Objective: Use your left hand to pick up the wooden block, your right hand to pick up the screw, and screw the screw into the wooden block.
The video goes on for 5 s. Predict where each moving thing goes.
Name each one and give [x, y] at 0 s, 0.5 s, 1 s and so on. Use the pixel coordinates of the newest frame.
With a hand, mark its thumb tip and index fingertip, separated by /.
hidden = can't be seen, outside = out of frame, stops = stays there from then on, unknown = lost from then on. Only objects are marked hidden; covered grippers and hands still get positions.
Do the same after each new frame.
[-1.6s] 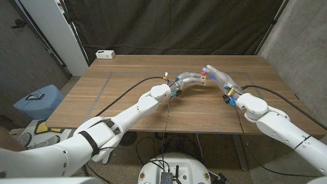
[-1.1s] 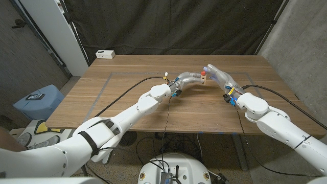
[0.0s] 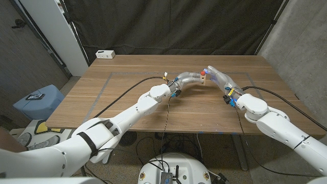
right robot hand: [211, 79]/[204, 70] [211, 79]/[204, 71] [211, 80]/[205, 72] [211, 80]/[205, 72] [211, 80]/[205, 71] [211, 81]/[205, 72] [212, 81]/[205, 72] [211, 82]/[205, 73] [211, 82]/[204, 73] [210, 83]/[202, 75] [210, 84]/[202, 76]

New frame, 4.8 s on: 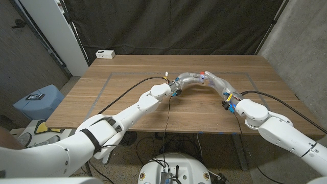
right robot hand: [209, 84]/[201, 77] [211, 84]/[203, 76] [214, 83]/[206, 74] [216, 82]/[209, 73] [215, 81]/[209, 72] [214, 80]/[207, 71] stops

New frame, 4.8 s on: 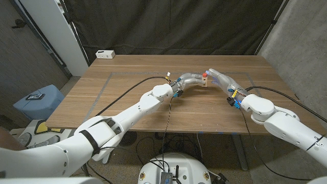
right robot hand: [212, 82]/[206, 72] [213, 82]/[206, 73] [213, 83]/[206, 74] [212, 84]/[206, 74] [210, 85]/[202, 77] [209, 85]/[201, 77] [212, 84]/[203, 76] [214, 83]/[206, 74] stops

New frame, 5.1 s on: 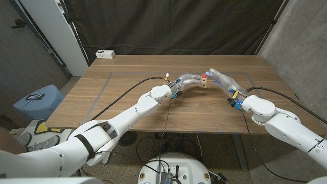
robot's right hand: [208, 70] [207, 70] [206, 71] [206, 71] [206, 71] [205, 72] [204, 72] [203, 73] [202, 73] [205, 72] [208, 70]

